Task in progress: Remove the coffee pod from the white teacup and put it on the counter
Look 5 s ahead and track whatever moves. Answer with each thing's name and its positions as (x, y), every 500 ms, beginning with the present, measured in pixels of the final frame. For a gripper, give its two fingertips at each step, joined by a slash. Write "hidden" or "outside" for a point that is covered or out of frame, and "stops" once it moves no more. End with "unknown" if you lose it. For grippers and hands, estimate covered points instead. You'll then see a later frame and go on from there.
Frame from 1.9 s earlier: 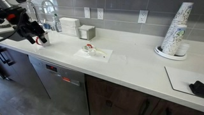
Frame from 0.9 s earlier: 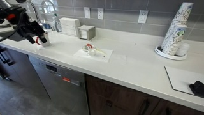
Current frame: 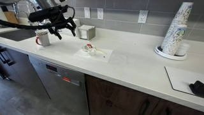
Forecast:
gripper: (75, 36)/(62, 39) (83, 37)/(70, 39) (91, 40)/(79, 42) (91, 39)/(79, 41) (92, 41)/(81, 42) (93, 44)/(82, 45) (93, 47)/(86, 48) (95, 47)/(88, 48) (95, 48)/(90, 49) (93, 49)/(89, 50) (93, 50)/(90, 50)

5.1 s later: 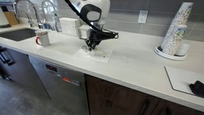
small white coffee pod: (91, 51) (92, 52) (92, 48) (95, 45) (103, 41) (107, 46) (108, 49) (110, 50) stops
gripper: (93, 50)/(90, 50) (92, 51)/(92, 51) (93, 48)/(92, 48) (94, 41)/(94, 41) (103, 38)/(103, 38) (107, 43)/(107, 43) (108, 46)/(108, 46) (110, 47)/(110, 47) (109, 48)/(109, 48) (107, 49)/(107, 49) (108, 49)/(104, 52)

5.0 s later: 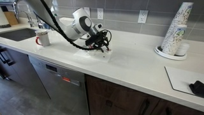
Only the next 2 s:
gripper: (108, 49)/(104, 52) (109, 45)/(100, 49) (107, 42)/(97, 44) (103, 38)/(91, 39) (101, 36)/(88, 36)

